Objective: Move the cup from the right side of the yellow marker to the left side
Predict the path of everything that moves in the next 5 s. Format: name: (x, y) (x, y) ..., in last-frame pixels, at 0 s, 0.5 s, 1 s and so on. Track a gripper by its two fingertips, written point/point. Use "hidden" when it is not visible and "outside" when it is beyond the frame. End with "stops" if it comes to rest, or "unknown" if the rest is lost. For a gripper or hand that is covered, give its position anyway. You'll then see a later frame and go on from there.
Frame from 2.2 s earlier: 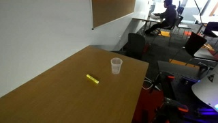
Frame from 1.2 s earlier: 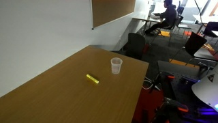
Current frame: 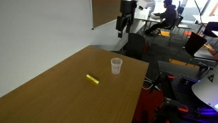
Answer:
clear plastic cup: (116, 66) (116, 66) (116, 66) (116, 66) (116, 66) (116, 66) (116, 66) (116, 66) (113, 66) (111, 65) (107, 59)
gripper: (127, 33)/(120, 37) (126, 34)/(119, 38) (123, 42)/(116, 47) (122, 50)/(115, 55) (118, 55)/(110, 60) (116, 59)/(109, 64) (116, 63)/(108, 68) (113, 64)/(106, 68) (110, 66)/(107, 67) (108, 65)/(107, 66) (103, 59)/(103, 59)

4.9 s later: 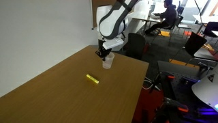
clear plastic cup: (108, 60) (102, 50) (91, 49) (79, 56) (65, 64) (59, 73) (58, 77) (53, 81) (46, 90) (47, 98) (50, 104)
gripper: (104, 61)/(104, 61) (99, 50)/(98, 50) (87, 49)/(87, 49) (77, 57)/(77, 57) (64, 67)/(64, 68) (60, 76)/(60, 77) (60, 79)/(60, 80) (55, 84)/(55, 85) (50, 94)/(50, 95) (51, 101)/(51, 102) (55, 108)/(55, 109)

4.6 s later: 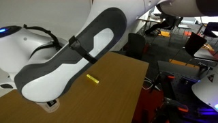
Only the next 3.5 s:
clear plastic cup: (47, 100) (51, 105) hidden hidden (51, 105) stops
gripper: (51, 103)/(52, 104) (55, 109)/(56, 110) (52, 110)/(58, 119) (51, 101)/(59, 117) (62, 91)/(66, 109) (81, 85)/(81, 103) (99, 82)/(95, 97) (107, 79)/(102, 94)

